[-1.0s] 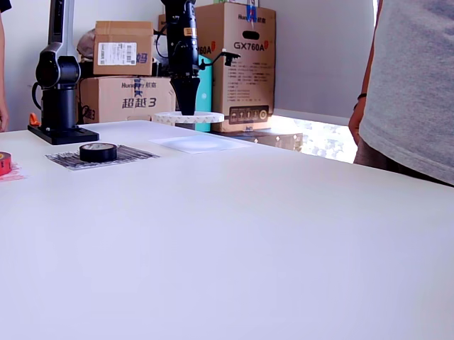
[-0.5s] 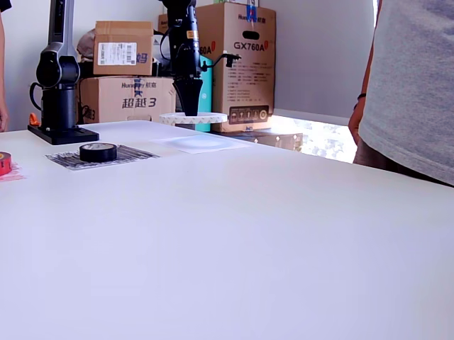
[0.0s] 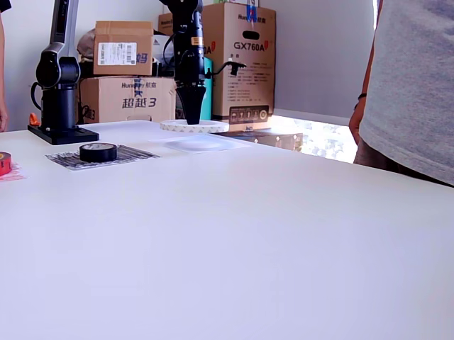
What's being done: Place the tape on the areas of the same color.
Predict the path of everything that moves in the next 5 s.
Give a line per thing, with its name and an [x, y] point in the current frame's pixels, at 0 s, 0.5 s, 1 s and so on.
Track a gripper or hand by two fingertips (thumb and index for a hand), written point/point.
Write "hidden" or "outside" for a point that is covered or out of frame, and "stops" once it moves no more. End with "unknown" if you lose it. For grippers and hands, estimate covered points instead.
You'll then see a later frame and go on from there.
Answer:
white tape roll: [194, 126] [197, 127] [199, 130] [198, 135] [198, 140] [199, 143] stops
black gripper: [194, 128]/[192, 126] [196, 129]/[194, 127] [197, 131]/[196, 130] [197, 136]/[195, 135] [197, 142]/[195, 140] [198, 140]/[199, 139] [202, 135]/[205, 133] [214, 116]/[218, 114] [229, 93]/[233, 91] [194, 78]/[198, 77] [162, 48]/[167, 46]
hand with bracelet on the left: [364, 147]/[360, 147] [364, 147]/[359, 147] [364, 147]/[359, 147] outside outside outside [318, 151]/[312, 150] [314, 152]/[308, 151] [310, 153]/[303, 151] [313, 154]/[305, 152] [307, 153]/[300, 151]
hand with watch on the right: outside outside outside outside outside outside [414, 135]/[423, 154] [422, 141]/[430, 158] [432, 149]/[438, 161] [431, 151]/[437, 164] [422, 151]/[429, 164]

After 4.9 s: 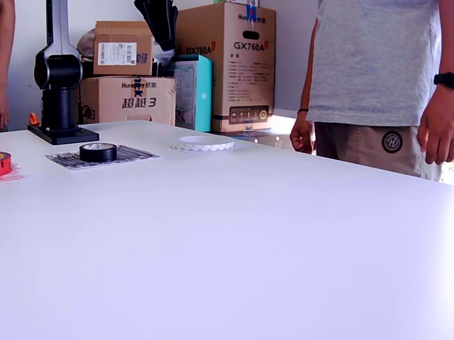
black gripper: [167, 50]/[172, 49] [141, 39]/[147, 37] [123, 40]/[129, 37] [113, 47]/[119, 43] [109, 51]/[115, 47] [103, 56]/[108, 52] [97, 61]/[102, 57] [93, 64]/[99, 60] stops
hand with bracelet on the left: [309, 154]/[302, 152] [302, 152]/[294, 150] [308, 153]/[301, 151] [312, 153]/[304, 152] [305, 151]/[297, 150] [293, 146]/[285, 145] [280, 142]/[273, 140] [276, 140]/[268, 138] [282, 143]/[275, 140] [289, 145]/[282, 142] [287, 147]/[281, 144]
hand with watch on the right: [423, 151]/[429, 164] [420, 152]/[426, 165] [425, 154]/[432, 166] [431, 154]/[438, 167] [437, 154]/[444, 167] outside outside outside outside outside outside

